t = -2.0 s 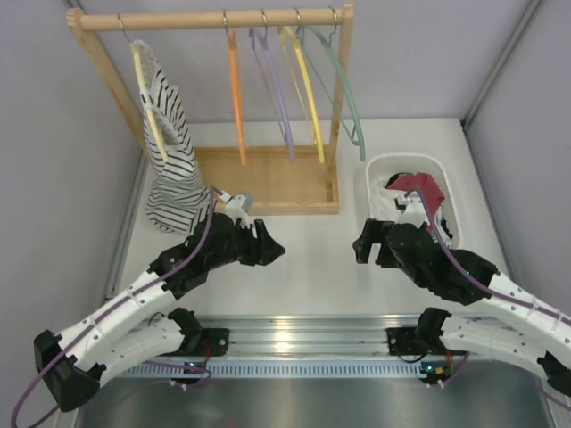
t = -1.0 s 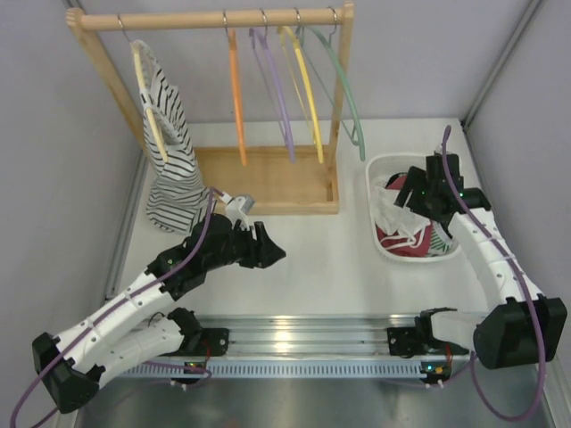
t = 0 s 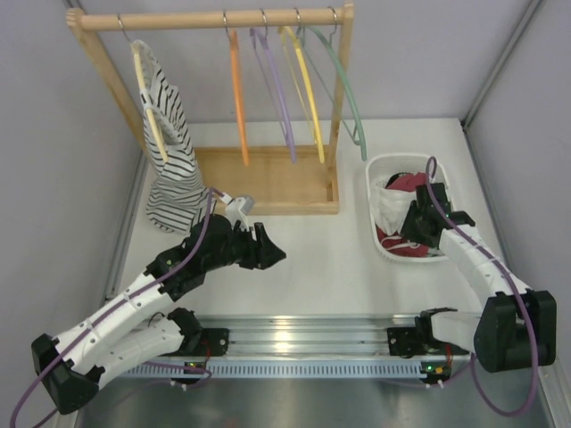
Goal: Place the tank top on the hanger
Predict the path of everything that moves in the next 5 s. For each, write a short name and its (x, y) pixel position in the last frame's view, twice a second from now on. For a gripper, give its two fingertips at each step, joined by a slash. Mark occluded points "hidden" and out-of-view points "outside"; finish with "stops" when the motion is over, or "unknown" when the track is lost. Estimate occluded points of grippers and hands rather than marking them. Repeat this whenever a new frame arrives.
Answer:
white tank top: (393, 211) (395, 208) (398, 203) (382, 203) (364, 206) (364, 211) (360, 215) (362, 217) (361, 219) (357, 221) (336, 224)
robot's left gripper: (271, 253)/(285, 255) (272, 253)/(285, 255) (276, 253)/(290, 256) (285, 248)/(297, 252) (284, 246)/(295, 251) (299, 240)/(307, 236) (316, 234)/(323, 225) (321, 227)/(325, 221) (329, 220)/(334, 214) (328, 220)/(328, 220) (291, 193)/(291, 193)
robot's right gripper: (405, 235)/(417, 239) (409, 228)/(410, 229) (415, 188)/(416, 188) (410, 160)/(410, 160) (391, 150)/(391, 150) (374, 162)/(375, 162) (372, 168)/(372, 168) (374, 169)/(375, 169) (373, 172)/(374, 172) (373, 174)/(373, 174) (371, 170)/(372, 170)

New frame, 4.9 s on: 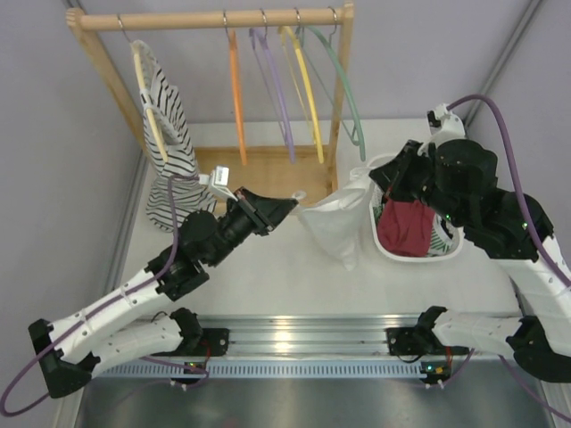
white tank top: (339, 222) (322, 234) (322, 253) (322, 272) stops
robot's left gripper: (296, 201)/(296, 201) (285, 190)/(285, 190) (274, 288)/(274, 288) (270, 291)/(278, 289) (266, 263)/(275, 263) (237, 149)/(250, 150) (224, 84)/(260, 80) (212, 84)/(244, 82) (225, 91)/(250, 90) (235, 107)/(255, 108) (232, 108)/(247, 108)
robot's right gripper: (372, 172)/(373, 172) (368, 187)/(368, 187) (363, 279)/(367, 281) (356, 278)/(367, 282) (356, 273)/(370, 277) (357, 271)/(372, 273) (362, 269)/(377, 271) (363, 271)/(378, 273) stops

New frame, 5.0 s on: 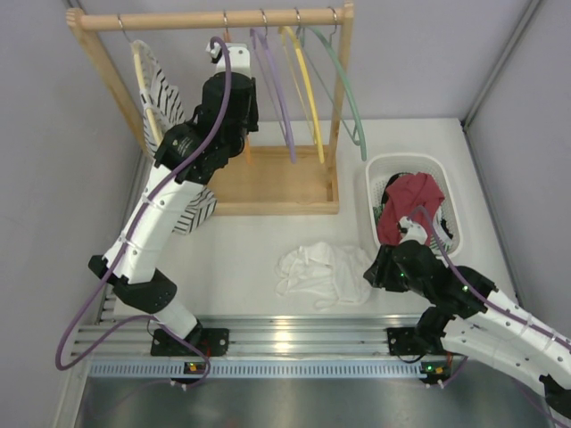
orange hanger: (237, 95) (231, 95) (222, 94) (214, 95) (212, 100) (211, 107) (213, 126) (238, 208) (250, 226) (255, 234) (259, 240)
robot's left gripper: (232, 108)/(246, 108) (228, 107)/(232, 107) (219, 100)/(223, 101) (210, 96)/(215, 96) (210, 98)/(215, 98) (206, 109)/(211, 109) (200, 138)/(204, 139) (219, 222)/(222, 223) (229, 238)/(231, 240) (227, 246)/(230, 248) (232, 249)/(235, 251)
robot's right gripper: (365, 274)/(378, 276) (365, 275)/(377, 277) (365, 276)/(377, 277) (365, 275)/(376, 276) (364, 275)/(375, 276) (363, 276)/(374, 276) (362, 277)/(373, 278) (353, 292)/(361, 292) (327, 311)/(336, 311) (325, 301)/(334, 304) (325, 299)/(330, 301)

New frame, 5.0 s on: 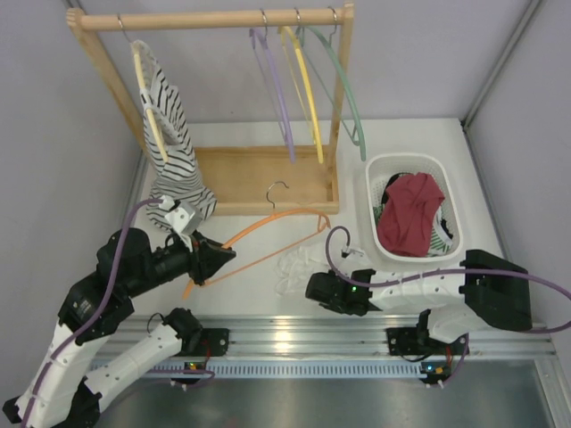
orange hanger: (260, 241) (262, 243) (275, 258) (282, 271) (288, 278) (296, 279) (307, 275) (323, 275) (341, 276) (348, 276) (350, 276)
robot's left gripper: (233, 249)/(235, 251) (235, 250)/(237, 252) (242, 262)/(244, 265) (247, 276)/(248, 279) (253, 284)/(254, 286) (267, 276)/(268, 278) (279, 274)/(280, 276) (295, 276)/(296, 278) (312, 278)/(313, 280) (315, 278)/(316, 281) (317, 278)/(318, 280)
robot's right gripper: (325, 299)/(329, 300) (348, 302)/(349, 302) (367, 292)/(367, 293) (371, 284)/(371, 284) (370, 278)/(370, 278) (372, 270)/(372, 270) (363, 255)/(364, 255) (362, 251)/(363, 251) (368, 246)/(368, 246) (367, 245)/(383, 244) (376, 241)/(394, 239)

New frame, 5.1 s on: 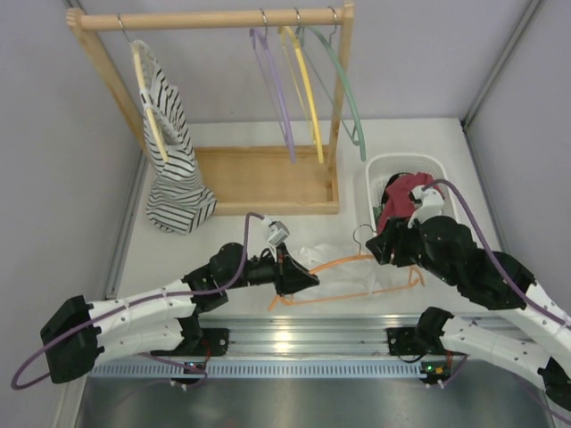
orange hanger: (351, 276) (352, 276) (353, 276) (356, 275) (364, 272) (365, 272) (367, 273) (368, 273) (369, 272) (370, 269) (362, 263)
robot's left gripper: (318, 279)/(319, 281) (320, 279)/(321, 281) (321, 277)/(322, 279) (321, 273)/(323, 276) (293, 255)/(302, 257) (267, 275)/(276, 275) (274, 289)/(283, 290) (286, 286)/(287, 286) (280, 282)/(280, 282) (279, 282)/(279, 282) (288, 271)/(288, 271)
robot's right gripper: (368, 242)/(386, 239) (351, 245)/(365, 242) (352, 248)/(361, 247) (359, 245)/(360, 245) (369, 243)/(370, 243) (369, 243)/(370, 243) (371, 244)/(372, 244) (372, 244)/(373, 244) (376, 243)/(377, 243) (377, 242)/(378, 242) (369, 240)/(370, 239)

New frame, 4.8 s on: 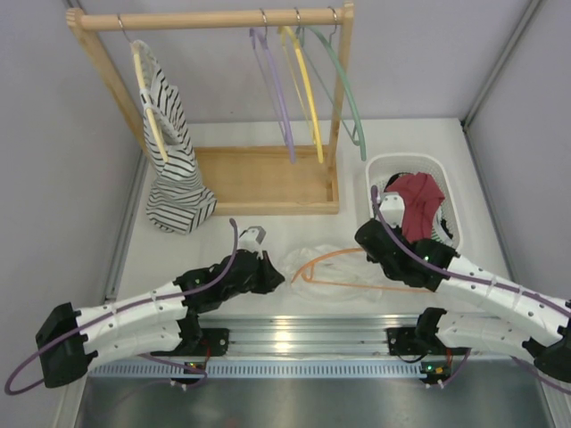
white tank top: (331, 272) (329, 268) (327, 263) (319, 256) (319, 253) (320, 252) (321, 253) (320, 255) (319, 260) (315, 260) (298, 250)
orange hanger: (368, 267) (355, 259) (340, 250) (332, 229) (332, 212) (332, 207) (331, 211) (334, 220) (328, 233) (303, 232) (262, 219)
robot's left gripper: (283, 278)/(283, 278) (294, 264)/(294, 264) (306, 242)/(306, 242) (308, 221)/(308, 221) (301, 197)/(308, 201) (280, 181)/(294, 192) (304, 199)/(316, 215) (311, 218)/(314, 223) (308, 236)/(310, 239) (290, 248)/(292, 250) (251, 223)/(254, 224)
robot's right gripper: (374, 240)/(375, 240) (364, 238)/(365, 238) (348, 222)/(349, 222) (333, 197)/(334, 197) (327, 174)/(329, 174) (329, 172)/(331, 171) (325, 178)/(326, 178) (326, 184)/(327, 183) (316, 199)/(329, 191) (314, 199)/(352, 180) (345, 189)/(384, 177)

